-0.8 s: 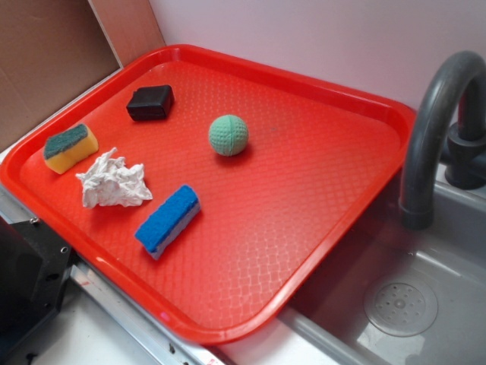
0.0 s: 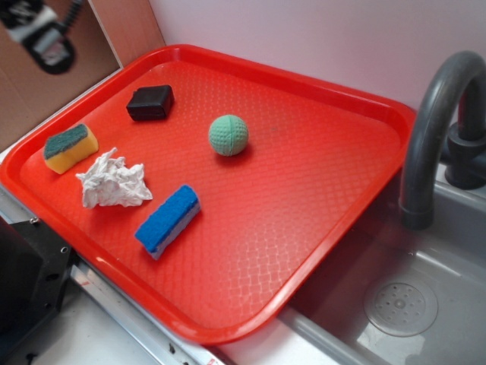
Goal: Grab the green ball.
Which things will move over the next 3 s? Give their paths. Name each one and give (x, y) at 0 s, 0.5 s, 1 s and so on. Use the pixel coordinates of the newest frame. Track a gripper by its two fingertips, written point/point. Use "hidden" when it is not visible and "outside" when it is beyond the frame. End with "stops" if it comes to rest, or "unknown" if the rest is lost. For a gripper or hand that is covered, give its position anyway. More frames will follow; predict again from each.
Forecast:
green ball: (229, 135) (229, 135) (229, 135) (229, 135) (209, 107) (185, 71) (171, 50)
robot's right gripper: (31, 19)/(59, 47) (157, 49)/(177, 80) (210, 90)/(228, 123) (229, 124)/(245, 158) (231, 127)/(245, 150) (212, 120)/(224, 136) (136, 14)/(156, 18)

